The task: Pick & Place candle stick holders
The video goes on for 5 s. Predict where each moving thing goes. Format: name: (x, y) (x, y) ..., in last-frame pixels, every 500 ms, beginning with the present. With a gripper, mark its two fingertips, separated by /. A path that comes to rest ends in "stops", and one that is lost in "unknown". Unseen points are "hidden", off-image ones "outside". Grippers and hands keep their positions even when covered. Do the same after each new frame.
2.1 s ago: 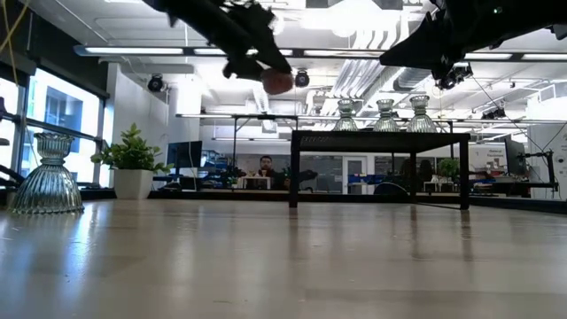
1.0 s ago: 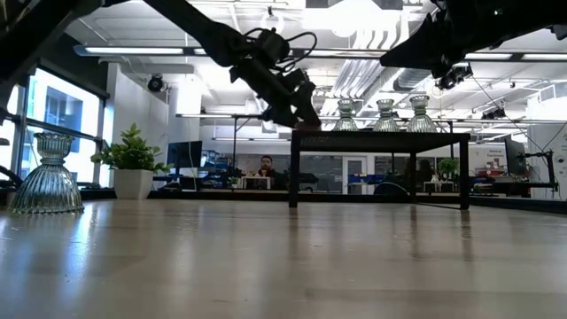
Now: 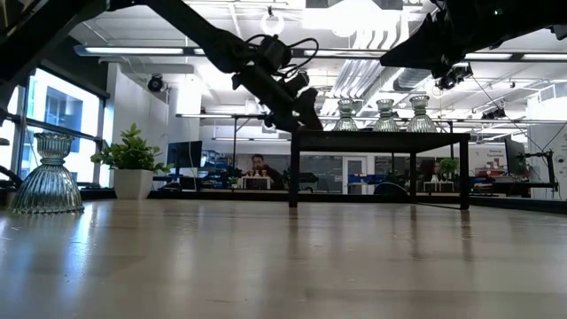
ribbed glass candlestick holder: (50, 175) (50, 175) (50, 175) (50, 175) (50, 175) (50, 175) (50, 175) (50, 175) (94, 122) (227, 80) (274, 86)
robot's left gripper: (307, 136)/(322, 131) (308, 131)/(326, 124) (282, 109)/(292, 109) (245, 78)/(245, 77) (125, 89)/(125, 89) (65, 99)/(63, 90) (50, 133)/(45, 134) (58, 150)/(51, 153) (80, 116)/(75, 114) (222, 53)/(225, 48) (294, 85)/(299, 83)
robot's right gripper: (378, 62)/(379, 62) (379, 62)/(379, 62) (379, 65)/(379, 65) (379, 65)/(379, 65) (379, 64)/(379, 64) (371, 73)/(371, 73) stops

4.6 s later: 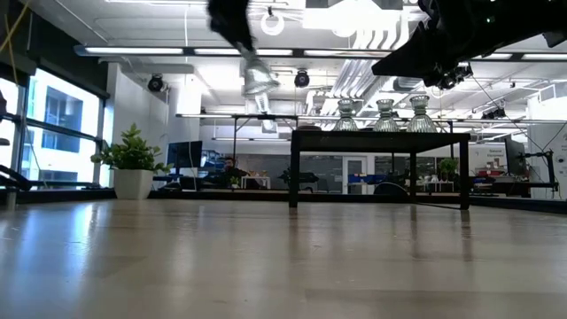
ribbed glass candlestick holder: (257, 74) (279, 89) (301, 105) (312, 115) (307, 116) (305, 118) (312, 115) stops
robot's left gripper: (246, 56)/(249, 52) (301, 90)/(307, 88) (306, 98)/(312, 98) (300, 102)/(306, 102) (297, 104)/(304, 103) (300, 103)/(309, 101) (307, 98)/(314, 97) (311, 96)/(316, 95) (306, 68)/(307, 67) (253, 79)/(253, 79) (182, 83)/(182, 82)
robot's right gripper: (370, 71)/(370, 71) (371, 73)/(371, 73) (371, 73)/(371, 73) (371, 73)/(371, 73) (371, 73)/(371, 73) (371, 73)/(371, 73) (371, 73)/(371, 73) (371, 73)/(371, 73) (376, 86)/(376, 86) (376, 93)/(376, 93) (410, 86)/(410, 86)

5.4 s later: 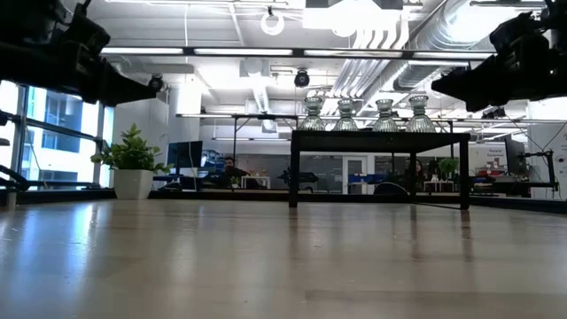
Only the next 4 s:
robot's right gripper: (430, 86)/(430, 86) (432, 90)/(432, 90) (429, 100)/(429, 100) stops

